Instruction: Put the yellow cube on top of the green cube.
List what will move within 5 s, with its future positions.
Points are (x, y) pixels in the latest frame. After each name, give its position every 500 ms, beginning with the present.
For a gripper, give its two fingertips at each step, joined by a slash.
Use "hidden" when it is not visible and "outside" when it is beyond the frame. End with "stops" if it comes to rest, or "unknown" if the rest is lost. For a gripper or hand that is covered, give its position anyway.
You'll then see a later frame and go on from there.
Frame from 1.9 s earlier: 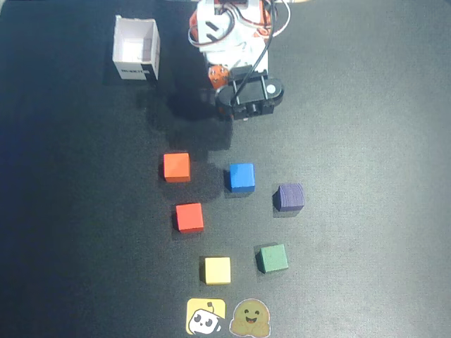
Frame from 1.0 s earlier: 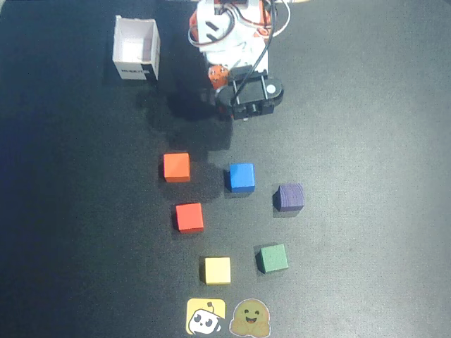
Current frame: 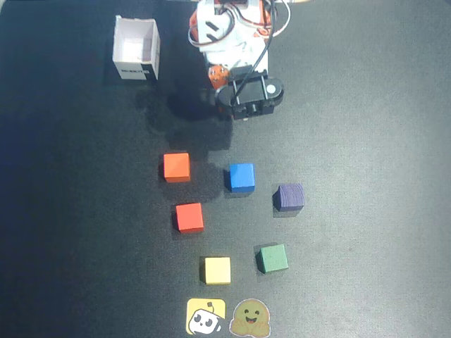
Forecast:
gripper: (236, 126)/(236, 125) (236, 126)/(236, 125) (236, 126)/(236, 125) (236, 126)/(236, 125) (236, 126)/(236, 125) (234, 124)/(235, 120) (236, 184)/(237, 169) (225, 245)/(229, 223) (225, 271)/(229, 248) (229, 283)/(232, 260) (228, 285)/(231, 266)

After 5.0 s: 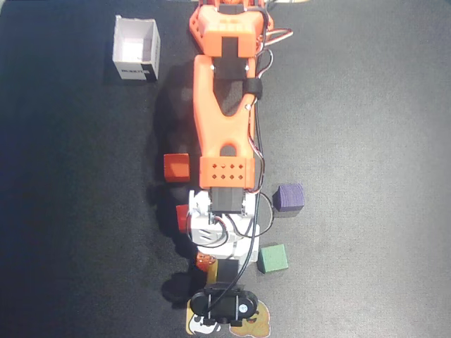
yellow cube: (219, 271) (222, 270) (229, 262) (264, 247) (273, 247) (274, 251) (276, 251) (279, 251) stops
gripper: (228, 285)/(231, 268) (228, 286)/(230, 272) (232, 281)/(234, 266) (276, 258)/(274, 244) (282, 260)/(280, 246) (283, 263)/(281, 249) (283, 263)/(282, 249) (285, 264)/(283, 250) (287, 262)/(286, 246) (290, 265)/(289, 249) (292, 264)/(291, 244)

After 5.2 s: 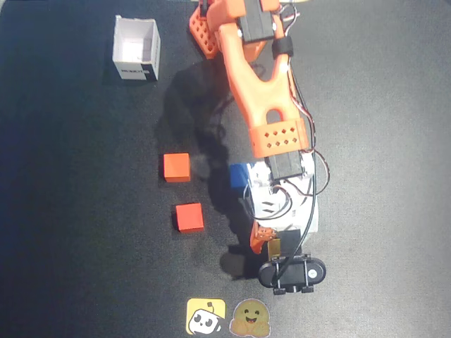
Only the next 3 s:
gripper: (291, 264)/(291, 243) (297, 256)/(298, 236) (295, 232)/(295, 215) (243, 189)/(243, 189) (229, 164)/(229, 164) (234, 131)/(234, 131) (237, 125)/(237, 125)

